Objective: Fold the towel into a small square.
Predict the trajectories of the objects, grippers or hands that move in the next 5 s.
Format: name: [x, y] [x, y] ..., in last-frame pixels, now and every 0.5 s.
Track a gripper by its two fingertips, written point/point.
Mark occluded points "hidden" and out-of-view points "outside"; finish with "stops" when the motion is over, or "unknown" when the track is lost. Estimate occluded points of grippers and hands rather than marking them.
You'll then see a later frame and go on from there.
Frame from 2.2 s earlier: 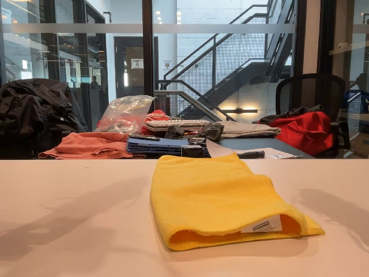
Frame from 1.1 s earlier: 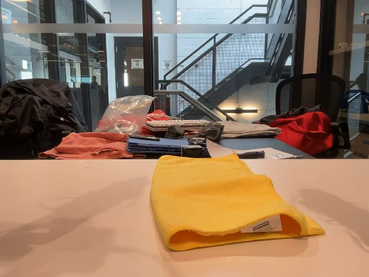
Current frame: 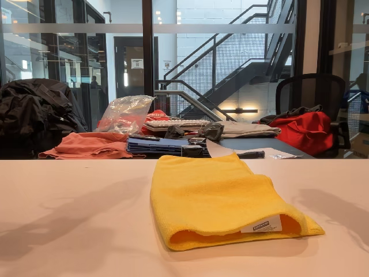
left gripper: outside outside outside outside outside outside outside outside outside [114, 203]/[143, 201] [135, 215]/[158, 217]

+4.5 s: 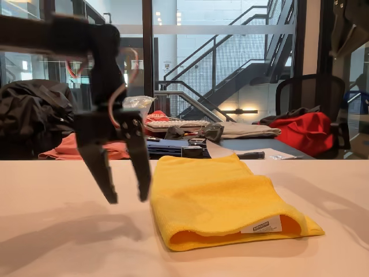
yellow towel: [219, 203] [222, 205] [224, 208] [206, 219] [195, 229] [191, 216] [181, 212] [176, 213] stops
left gripper: [114, 203]/[143, 201] [135, 215]/[158, 217] [156, 228]/[173, 233] [144, 184]/[169, 198] [119, 173]/[148, 194] [133, 132]/[162, 144] [138, 129]/[161, 132] [135, 154]/[151, 151] [135, 154]/[160, 131] [136, 137]/[179, 84] outside
right gripper: [333, 55]/[337, 58] outside outside outside outside outside outside outside outside outside [276, 113]/[290, 116]

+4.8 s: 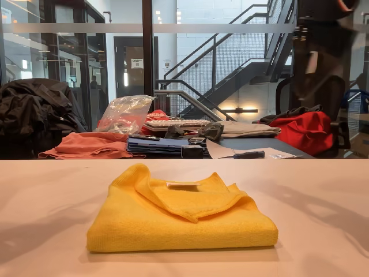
right gripper: [299, 99]/[310, 104] [242, 133]/[261, 134] [185, 167]/[212, 163] [176, 196]/[202, 189] [176, 208]/[199, 202] [185, 206]/[199, 202] [181, 209]/[197, 204] [186, 212]/[198, 209] [197, 208]/[204, 207] [211, 179]/[217, 180] [184, 184]/[211, 182]

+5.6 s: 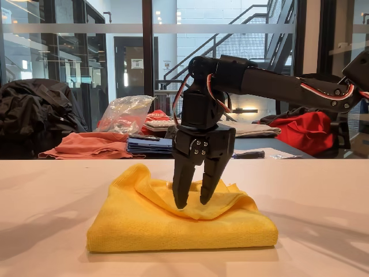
yellow towel: [178, 214] [178, 214] [178, 214] [180, 211] [182, 206] [182, 206] [179, 210] stops
right gripper: [180, 208]/[204, 204] [186, 220]/[203, 216] [193, 222]/[204, 219] [202, 196]/[210, 195] [213, 155]/[218, 157] [209, 141]/[231, 144] [215, 118]/[254, 131] [245, 36]/[272, 68] [265, 25]/[282, 46] [278, 37]/[280, 43] [275, 36]/[278, 43]

